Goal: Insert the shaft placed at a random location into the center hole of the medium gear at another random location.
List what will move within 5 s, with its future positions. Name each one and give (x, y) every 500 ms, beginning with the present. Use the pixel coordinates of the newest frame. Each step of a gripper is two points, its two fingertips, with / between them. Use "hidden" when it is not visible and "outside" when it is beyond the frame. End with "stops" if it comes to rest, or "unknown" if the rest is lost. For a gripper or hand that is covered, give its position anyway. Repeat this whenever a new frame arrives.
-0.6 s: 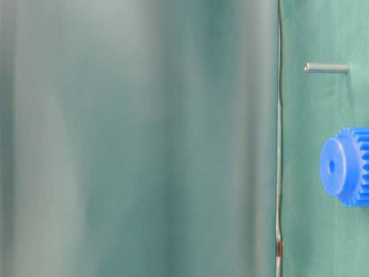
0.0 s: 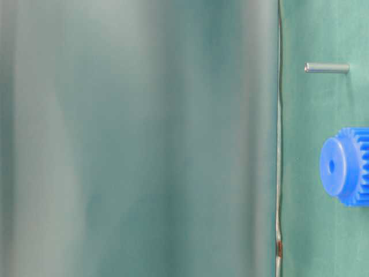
silver metal shaft: (327, 68) (327, 68) (327, 68) (327, 68) (327, 68) (304, 70) (281, 71) (266, 79) (281, 111) (295, 142) (307, 168)
black robot gripper: outside outside (283, 58)/(270, 55) (316, 75)/(300, 70) (311, 73)/(306, 71) (287, 75)/(284, 73) (264, 77)/(261, 74) (248, 84)/(245, 82) (260, 116)/(257, 113) (273, 147)/(269, 144) (283, 173)/(279, 169)

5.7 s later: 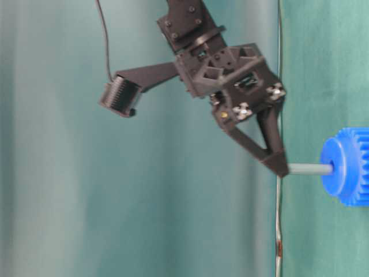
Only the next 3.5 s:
silver metal shaft: (310, 169) (309, 170) (309, 170) (298, 168) (313, 167) (336, 167) hidden hidden
black robot gripper: (285, 175)/(281, 172) (286, 177)/(282, 173) (286, 178)/(282, 175) (276, 175)/(272, 171) (291, 174)/(287, 171) (314, 174)/(310, 170) (329, 172)/(325, 169) (329, 171)/(325, 168)

